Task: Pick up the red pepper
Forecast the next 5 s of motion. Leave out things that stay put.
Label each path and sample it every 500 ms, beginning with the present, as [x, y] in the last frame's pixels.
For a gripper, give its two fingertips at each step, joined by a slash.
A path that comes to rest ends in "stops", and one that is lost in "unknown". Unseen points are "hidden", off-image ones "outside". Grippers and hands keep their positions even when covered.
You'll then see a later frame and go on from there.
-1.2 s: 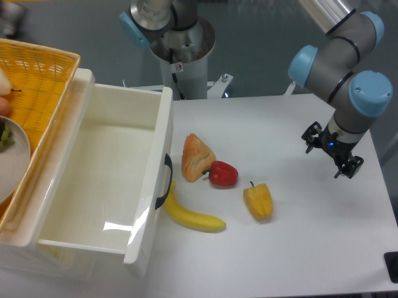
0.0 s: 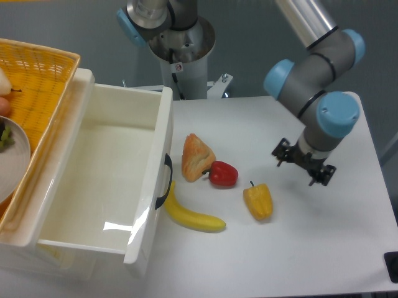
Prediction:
red pepper: [223, 174] [223, 174] [223, 174] [223, 174] [223, 174] [223, 174] [223, 174] [223, 174] [223, 174] [224, 175] [232, 179]
gripper: [311, 181]/[282, 164] [289, 183]/[258, 169] [275, 190]/[254, 164] [244, 195]/[239, 164] [228, 193]/[233, 163] [226, 185]/[233, 156] [224, 184]/[231, 156] [223, 185]/[230, 157] [220, 186]/[225, 161] [223, 184]/[225, 165] [231, 188]/[230, 173]

